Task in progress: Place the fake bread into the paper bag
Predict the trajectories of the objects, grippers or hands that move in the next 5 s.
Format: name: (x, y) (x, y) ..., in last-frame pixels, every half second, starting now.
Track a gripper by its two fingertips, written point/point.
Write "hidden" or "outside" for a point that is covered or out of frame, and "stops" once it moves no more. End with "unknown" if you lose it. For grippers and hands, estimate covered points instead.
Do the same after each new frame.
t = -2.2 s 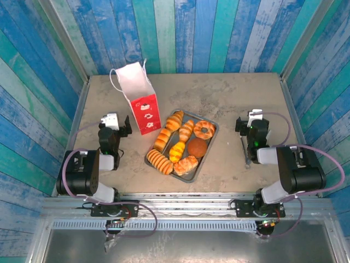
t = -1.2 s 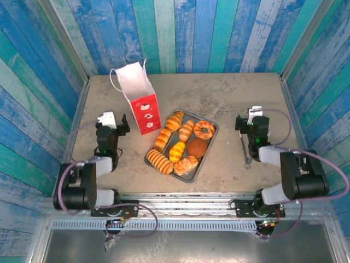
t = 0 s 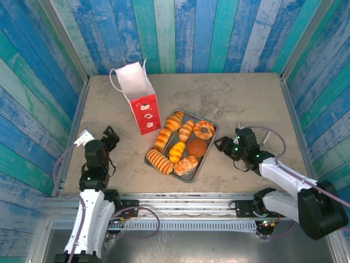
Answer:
metal tray: (182, 146) (182, 146) (182, 146) (186, 141) (193, 136) (197, 127) (196, 113) stops
segmented long bread loaf: (162, 140) (162, 140) (162, 140) (167, 136) (173, 132) (178, 126) (179, 113) stops
yellow striped bread roll: (177, 152) (177, 152) (177, 152) (182, 147) (189, 142) (194, 133) (194, 119) stops
large croissant: (174, 121) (174, 121) (174, 121) (178, 118) (182, 114) (184, 107) (182, 96) stops
small pale croissant: (186, 131) (186, 131) (186, 131) (190, 126) (194, 121) (197, 113) (195, 100) stops
ring-shaped bread: (204, 130) (204, 130) (204, 130) (207, 124) (212, 117) (214, 108) (211, 95) stops
round brown bun: (197, 147) (197, 147) (197, 147) (202, 142) (208, 135) (212, 125) (211, 111) stops
ridged striped loaf: (160, 162) (160, 162) (160, 162) (166, 158) (174, 153) (181, 146) (183, 132) stops
mottled oblong pastry: (185, 165) (185, 165) (185, 165) (192, 160) (200, 153) (206, 143) (207, 128) stops
robot's left gripper: (97, 140)/(110, 127) (96, 139)/(109, 127) (96, 140)/(109, 128) (96, 140)/(110, 128) (97, 141)/(110, 129) (97, 141)/(111, 129) (97, 140)/(111, 128) (94, 116)/(110, 105) (115, 106)/(130, 96) (115, 103)/(132, 91) (120, 98)/(126, 94)
robot's right gripper: (215, 142)/(224, 148) (213, 142)/(218, 146) (211, 142)/(214, 145) (210, 142)/(211, 143) (218, 139)/(219, 139) (224, 118)/(225, 118) (221, 103)/(222, 103) (225, 96)/(235, 101) (234, 94)/(250, 102) (237, 104)/(254, 112) (238, 108)/(255, 116)

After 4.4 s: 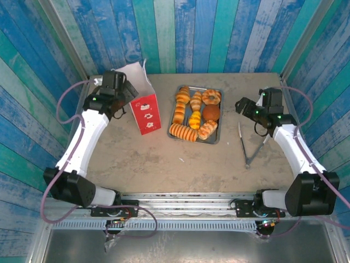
red paper bag: (139, 99) (139, 99) (140, 99) (140, 100) (146, 111) stops
white-tipped tongs: (251, 147) (251, 147) (251, 147) (251, 147) (251, 147) (251, 147) (251, 147) (251, 147) (250, 146) (247, 143) (251, 138)
robot's left gripper: (115, 102)/(131, 90) (118, 99)/(128, 93) (124, 95)/(124, 95) (124, 95)/(124, 95) (130, 108)/(130, 108) (116, 104)/(136, 100) (87, 108)/(110, 103) (90, 118)/(112, 112) stops
robot's right gripper: (237, 104)/(253, 113) (238, 107)/(254, 115) (240, 109)/(258, 116) (250, 112)/(271, 116) (251, 116)/(273, 120) (253, 120)/(276, 124) (252, 134)/(273, 142) (245, 153)/(263, 163) (243, 153)/(260, 161) (242, 148)/(256, 154) (245, 145)/(255, 149)

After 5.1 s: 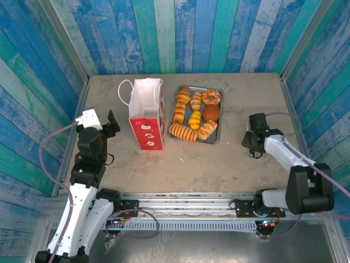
red paper bag: (147, 113) (147, 113) (147, 113) (147, 113) (147, 113) (148, 114) (149, 114) (133, 110) (135, 109) (137, 108) (142, 107)
white-tipped tongs: (252, 137) (258, 130) (255, 118) (248, 115) (240, 115) (234, 116) (231, 117) (220, 115) (215, 113) (210, 112) (209, 112)
robot's left gripper: (89, 117)/(111, 111) (85, 118)/(107, 111) (87, 117)/(109, 110) (80, 88)/(103, 81) (107, 76)/(127, 73) (119, 81)/(129, 80) (123, 87)/(123, 87) (112, 84)/(112, 84) (116, 83)/(116, 82) (122, 78)/(122, 78) (125, 75)/(125, 75)
robot's right gripper: (247, 142)/(256, 146) (253, 134)/(260, 137) (251, 122)/(258, 124) (242, 116)/(250, 117) (233, 120)/(241, 120) (232, 119)/(240, 119) (229, 123)/(237, 122) (219, 120)/(226, 119) (208, 118)/(215, 118) stops

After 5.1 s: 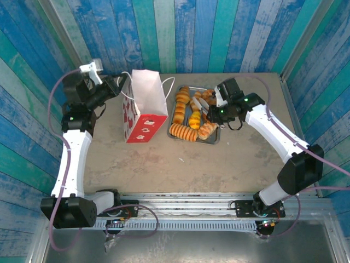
red paper bag: (144, 107) (148, 109) (142, 111) (134, 112) stops
white-tipped tongs: (209, 112) (208, 112) (207, 114) (205, 116) (201, 117) (195, 119) (190, 120) (189, 120) (192, 119) (198, 104) (191, 88)
segmented long bread loaf: (179, 113) (179, 113) (179, 113) (179, 113) (179, 113) (179, 113) (179, 113) (179, 113) (181, 112) (185, 89) (173, 61)
robot's left gripper: (126, 75)/(126, 75) (133, 84)/(133, 84) (121, 89)/(130, 84) (101, 91)/(119, 85) (83, 92)/(104, 85) (75, 100)/(97, 92) (74, 99)/(97, 92) (75, 99)/(97, 92) (77, 99)/(98, 92) (80, 87)/(96, 78) (93, 94)/(104, 85)
robot's right gripper: (207, 118)/(214, 117) (207, 118)/(214, 118) (205, 121)/(212, 120) (204, 121)/(211, 120) (200, 121)/(209, 120) (194, 124)/(202, 123) (190, 125)/(199, 125) (188, 125)/(197, 125) (191, 125)/(197, 125) (197, 110)/(203, 109) (195, 94)/(200, 93)

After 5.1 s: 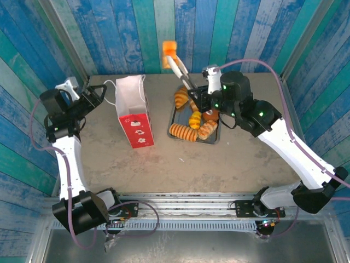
white-tipped tongs: (189, 84) (169, 92) (150, 99) (138, 104) (140, 106) (140, 107) (141, 107) (141, 107) (142, 107) (143, 94) (187, 81)
segmented long bread loaf: (170, 55) (150, 65) (130, 75) (120, 83) (123, 87) (125, 89) (126, 90) (126, 91) (135, 108) (137, 112) (137, 112)
robot's left gripper: (95, 95)/(105, 86) (102, 94)/(107, 90) (103, 94)/(103, 94) (101, 97)/(101, 97) (101, 97)/(101, 97) (101, 97)/(101, 97) (101, 97)/(101, 97) (102, 97)/(102, 97) (102, 98)/(102, 97) (103, 95)/(105, 93) (92, 93)/(102, 85)
robot's right gripper: (189, 92)/(194, 90) (153, 97)/(158, 94) (142, 108)/(147, 105) (140, 114)/(145, 111) (142, 114)/(147, 112) (143, 115)/(148, 114) (142, 115)/(149, 113) (142, 115)/(150, 112) (141, 114)/(150, 112) (142, 104)/(151, 100) (183, 87)/(192, 84)

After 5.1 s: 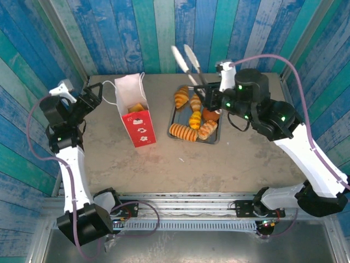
white-tipped tongs: (197, 79) (201, 93) (205, 108) (207, 119) (206, 121) (204, 121) (203, 121) (204, 115) (206, 107) (183, 100) (160, 93)
yellow striped bread roll: (195, 120) (195, 120) (195, 120) (195, 120) (195, 120) (195, 120) (195, 120) (195, 111) (196, 101) (170, 90) (144, 80)
robot's left gripper: (90, 94)/(101, 85) (93, 111)/(105, 102) (97, 110)/(108, 101) (97, 101)/(108, 93) (93, 96)/(104, 88) (90, 97)/(103, 89) (90, 98)/(104, 91) (90, 98)/(104, 91) (89, 95)/(103, 88) (88, 83)/(102, 77) (100, 85)/(110, 81)
robot's right gripper: (194, 88)/(203, 86) (214, 116)/(222, 116) (208, 122)/(216, 123) (206, 124)/(214, 125) (204, 126)/(212, 127) (204, 125)/(212, 126) (201, 126)/(209, 127) (202, 125)/(207, 125) (204, 113)/(209, 113) (199, 87)/(204, 86) (166, 83)/(171, 81)

